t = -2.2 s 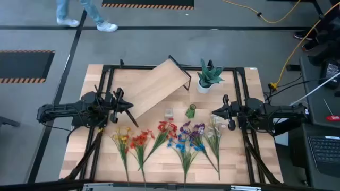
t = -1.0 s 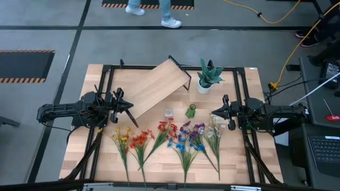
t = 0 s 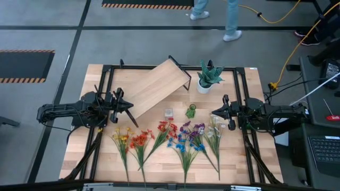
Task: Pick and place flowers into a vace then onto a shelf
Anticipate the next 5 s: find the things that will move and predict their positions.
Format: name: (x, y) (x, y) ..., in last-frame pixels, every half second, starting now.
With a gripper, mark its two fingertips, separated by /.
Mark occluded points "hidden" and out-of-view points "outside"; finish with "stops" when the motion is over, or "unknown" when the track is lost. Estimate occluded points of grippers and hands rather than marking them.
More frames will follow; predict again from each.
robot's left gripper: (134, 105)/(134, 106) (134, 105)/(134, 106) (134, 105)/(134, 106) (134, 105)/(134, 106) (134, 105)/(134, 106) (134, 105)/(134, 106) (130, 107)/(130, 107) (140, 109)/(140, 109) (153, 117)/(153, 117) (157, 127)/(157, 127) (159, 138)/(159, 138)
robot's right gripper: (213, 113)/(212, 113) (213, 113)/(212, 113) (213, 113)/(212, 113) (213, 113)/(212, 113) (213, 113)/(212, 113) (213, 113)/(212, 113) (214, 111)/(214, 111) (217, 110)/(217, 110) (215, 123)/(215, 123) (219, 132)/(219, 132) (223, 142)/(223, 142)

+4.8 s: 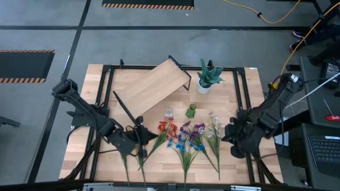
white flower bunch: (215, 142) (215, 142) (215, 142) (215, 142) (215, 142) (215, 142) (215, 141) (214, 141) (211, 140) (214, 137) (222, 129)
robot's right gripper: (222, 141)/(222, 141) (222, 143)/(222, 143) (220, 146)/(220, 145) (220, 147)/(221, 143) (220, 149)/(223, 143) (218, 152)/(222, 146) (215, 153)/(220, 149) (213, 152)/(217, 148) (217, 149)/(217, 148) (220, 142)/(220, 142) (228, 134)/(228, 134)

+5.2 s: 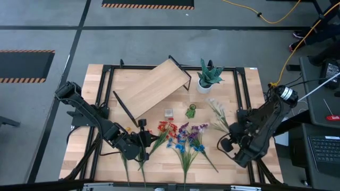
white flower bunch: (225, 125) (221, 119) (216, 115) (209, 110) (203, 106) (201, 103) (200, 96) (193, 90) (193, 92) (192, 93) (191, 94)
robot's left gripper: (160, 137)/(160, 137) (160, 137)/(160, 137) (160, 138)/(160, 138) (161, 138)/(161, 138) (165, 134)/(165, 135) stops
robot's right gripper: (231, 132)/(231, 132) (230, 129)/(230, 129) (226, 125)/(226, 125) (219, 120)/(219, 120) (209, 118)/(209, 118) (207, 108)/(207, 108) (201, 101)/(201, 101) (194, 96)/(194, 96) (195, 97)/(195, 97) (195, 99)/(195, 99) (192, 101)/(192, 101)

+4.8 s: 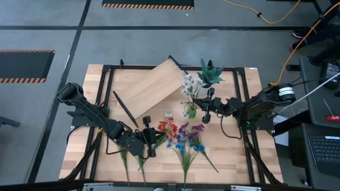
green glass vase: (191, 111) (191, 110) (192, 107) (194, 105) stops
robot's right gripper: (193, 100)/(193, 100) (193, 101)/(193, 101) (193, 98)/(193, 98) (194, 95)/(194, 95) (194, 96)/(194, 96) (195, 96)/(195, 96) (194, 98)/(195, 94) (199, 98)/(201, 94) (201, 103)/(202, 98) (192, 113)/(192, 109) (198, 122)/(198, 122)

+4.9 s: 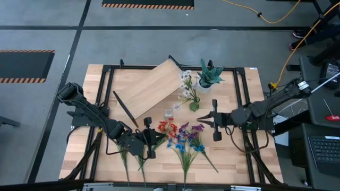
robot's right gripper: (197, 121)/(197, 120) (200, 135)/(200, 135) (209, 145)/(209, 145) (212, 155)/(212, 155) (210, 155)/(211, 152) (208, 157)/(211, 150) (203, 156)/(207, 149) (203, 156)/(207, 148) (201, 154)/(204, 147) (204, 150)/(208, 144) (207, 145)/(207, 144)

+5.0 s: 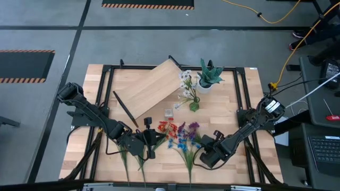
purple flower bunch: (195, 138) (201, 134) (202, 130) (200, 131) (198, 132) (202, 130) (205, 128) stops
blue flower bunch: (186, 155) (192, 152) (194, 150) (192, 150) (191, 149) (194, 147) (197, 146) stops
robot's right gripper: (207, 145)/(207, 144) (212, 141)/(212, 141) (212, 138)/(212, 138) (209, 137)/(209, 137) (210, 135)/(210, 135) (215, 131)/(215, 131) (215, 133)/(216, 132) (217, 132)/(220, 126) (214, 137)/(217, 129) (207, 151)/(209, 144) (204, 157)/(206, 151)

